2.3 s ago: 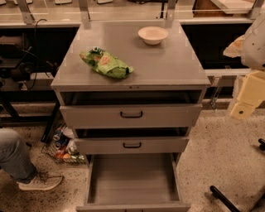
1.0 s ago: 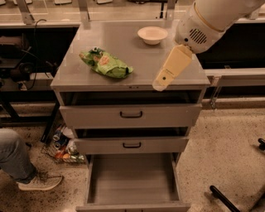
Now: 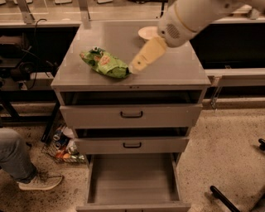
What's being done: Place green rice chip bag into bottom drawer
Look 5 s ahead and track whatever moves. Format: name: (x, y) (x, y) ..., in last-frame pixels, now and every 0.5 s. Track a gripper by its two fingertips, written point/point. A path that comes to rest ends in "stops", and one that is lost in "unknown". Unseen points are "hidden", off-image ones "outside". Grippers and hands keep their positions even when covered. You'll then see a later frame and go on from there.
green rice chip bag: (106, 63) (106, 63) (106, 63) (106, 63) (106, 63) (106, 63) (108, 63) (110, 62) (116, 57) (123, 56) (127, 63)
robot gripper with yellow fingers: (131, 70)/(159, 35) (109, 64)/(145, 35) (96, 62)/(136, 39) (90, 64)/(131, 45) (89, 66)/(129, 47) (90, 69)/(127, 51) (98, 69)/(125, 55) (108, 68)/(125, 57) (119, 65)/(131, 56) (128, 66)/(138, 58) (133, 72)/(143, 64)

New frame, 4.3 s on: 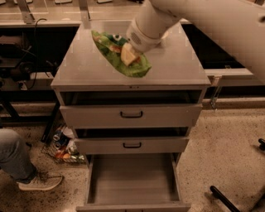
green rice chip bag: (121, 54) (125, 60) (130, 67) (131, 94) (137, 124) (142, 142) (141, 148) (140, 159) (139, 166) (139, 168) (141, 171)
robot gripper with yellow fingers: (126, 64)/(137, 56) (131, 70)/(141, 62) (137, 76)/(146, 68) (141, 103)/(149, 94) (146, 131)/(152, 123) (149, 147)/(154, 140) (148, 153)/(152, 146) (146, 163)/(149, 156) (145, 170)/(148, 163) (145, 172)/(148, 165) (145, 175)/(149, 169)

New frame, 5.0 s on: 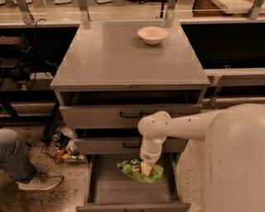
green rice chip bag: (141, 171) (141, 175) (141, 176) (141, 176) (141, 176) (141, 178) (140, 179) (140, 182) (140, 188) stops
robot gripper with yellow fingers: (145, 175)/(149, 169) (145, 179)/(149, 173) (145, 181)/(149, 175) (145, 181)/(149, 175) (145, 181)/(149, 176) (144, 183)/(147, 177) (143, 184)/(147, 178) (142, 186)/(146, 177) (140, 189)/(147, 174) (141, 190)/(149, 173) (146, 188)/(156, 172)

